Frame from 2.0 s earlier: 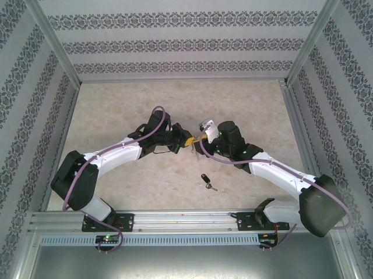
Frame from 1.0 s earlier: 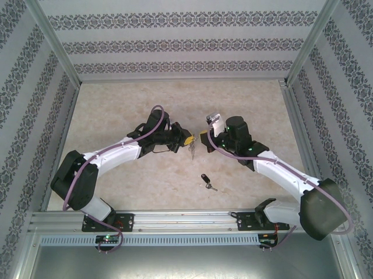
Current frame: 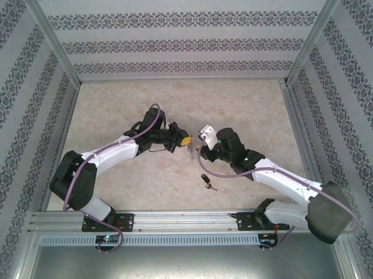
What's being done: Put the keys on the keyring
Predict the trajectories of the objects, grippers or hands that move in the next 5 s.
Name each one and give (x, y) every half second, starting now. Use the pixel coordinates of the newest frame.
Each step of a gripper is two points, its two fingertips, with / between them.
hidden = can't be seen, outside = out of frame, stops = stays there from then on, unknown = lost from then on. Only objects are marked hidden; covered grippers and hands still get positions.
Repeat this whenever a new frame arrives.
metal key holder with rings: (191, 148) (192, 148) (189, 146) (189, 146) (189, 146) (189, 144) (188, 142) (192, 133) stops
robot's left gripper: (191, 139)/(191, 139) (191, 140)/(191, 140) (189, 140)/(189, 140) (189, 142)/(190, 138) (186, 141)/(190, 134) (176, 129)/(181, 123) (172, 127)/(179, 125) (178, 119)/(185, 118) (187, 111)/(191, 111) (190, 110)/(192, 111) (194, 113)/(195, 114)
robot's right gripper: (199, 146)/(205, 140) (193, 143)/(199, 136) (194, 141)/(194, 141) (193, 141)/(193, 141) (194, 138)/(194, 138) (194, 137)/(195, 137) (194, 134)/(194, 134) (195, 128)/(195, 128) (198, 122)/(198, 122) stops

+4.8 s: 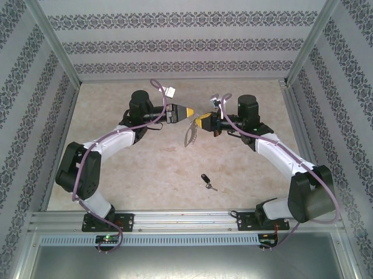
metal key holder with rings: (191, 131) (192, 131) (193, 127) (192, 127) (191, 123) (189, 122) (186, 125) (183, 128) (184, 128) (185, 126) (187, 124)
robot's left gripper: (192, 112)/(193, 112) (195, 116)/(196, 116) (195, 117)/(195, 118) (195, 115)/(195, 115) (193, 112)/(193, 112) (189, 111)/(189, 111) (188, 113)/(189, 113) (188, 114)/(188, 114) (188, 114)/(188, 114) (180, 111)/(188, 113) (187, 121)/(191, 119)
robot's right gripper: (196, 121)/(196, 121) (196, 120)/(196, 120) (196, 120)/(196, 120) (196, 118)/(197, 117) (209, 117)/(214, 114) (196, 118)/(203, 117) (188, 116)/(194, 115) (190, 118)/(191, 118) (192, 117)/(192, 117) (193, 114)/(193, 114) (193, 113)/(193, 113)

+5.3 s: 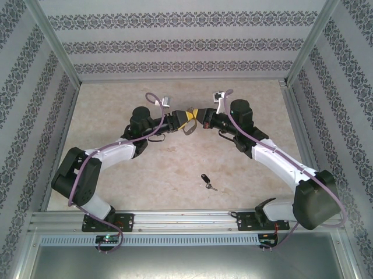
metal key holder with rings: (189, 123) (187, 123) (187, 122) (190, 121) (195, 119) (196, 125) (195, 131) (195, 132) (195, 132) (192, 126) (193, 131)
robot's left gripper: (190, 119)/(193, 116) (193, 115)/(195, 113) (193, 113)/(194, 112) (196, 111)/(196, 111) (198, 113)/(198, 113) (197, 116)/(197, 116) (196, 120)/(196, 119) stops
robot's right gripper: (194, 112)/(194, 112) (194, 112)/(194, 112) (194, 111)/(194, 111) (207, 106)/(212, 105) (204, 121)/(211, 115) (194, 133)/(199, 126) (199, 130)/(203, 125) (196, 129)/(200, 124) (198, 126)/(203, 120) (196, 124)/(201, 118) (197, 123)/(197, 122)

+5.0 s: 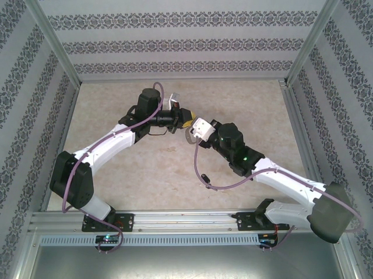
metal key holder with rings: (193, 131) (192, 128) (198, 128) (194, 126) (190, 123) (191, 117) (192, 116) (190, 120) stops
robot's left gripper: (196, 120)/(196, 120) (196, 119)/(197, 118) (196, 118)/(199, 114) (183, 108)/(188, 105) (180, 108)/(186, 108) (190, 103)/(192, 103) (191, 102)/(192, 101) (191, 102)/(192, 102) (193, 104)/(193, 103) (192, 105)/(192, 105) (188, 106)/(189, 107)
robot's right gripper: (197, 123)/(197, 122) (197, 121)/(197, 121) (203, 117)/(203, 117) (200, 112)/(200, 112) (194, 111)/(194, 111) (195, 108)/(195, 108) (195, 107)/(195, 107) (195, 106)/(195, 106) (195, 107)/(195, 107) (207, 105)/(218, 100) (208, 104)/(216, 102)

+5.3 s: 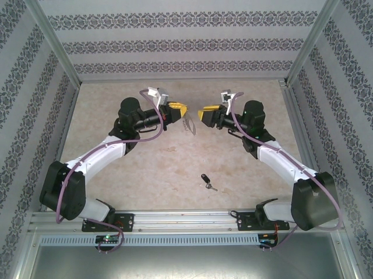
metal key holder with rings: (189, 121) (189, 124) (189, 127) (189, 129) (189, 129) (194, 127) (196, 126) (198, 125) (192, 123) (190, 122) (192, 125)
robot's left gripper: (186, 108)/(186, 108) (187, 111)/(187, 112) (188, 113)/(188, 113) (190, 114)/(190, 114) (190, 113)/(190, 113) (188, 107)/(190, 112) (184, 100)/(187, 107) (190, 102)/(191, 107) (195, 106)/(195, 110) (194, 106)/(194, 106) (194, 109)/(194, 110)
robot's right gripper: (198, 112)/(204, 109) (193, 117)/(196, 112) (193, 115)/(196, 111) (191, 115)/(193, 111) (191, 115)/(192, 114) (196, 114)/(196, 114) (201, 111)/(201, 110) (200, 109)/(200, 109) (196, 108)/(196, 108) (197, 108)/(197, 107) (207, 103)/(209, 98)

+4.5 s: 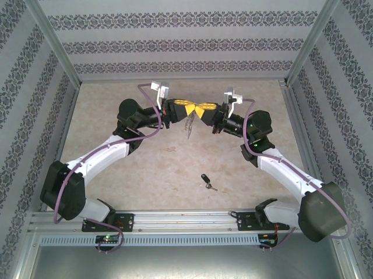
robot's left gripper: (194, 106)/(194, 106) (194, 109)/(194, 109) (193, 113)/(193, 113) (192, 112)/(192, 112) (190, 108)/(192, 112) (187, 101)/(189, 105) (193, 105)/(194, 108) (194, 105)/(195, 107) stops
robot's right gripper: (197, 108)/(197, 107) (207, 103)/(210, 98) (195, 113)/(197, 108) (194, 112)/(195, 110) (194, 111)/(194, 111) (198, 107)/(198, 107) stops

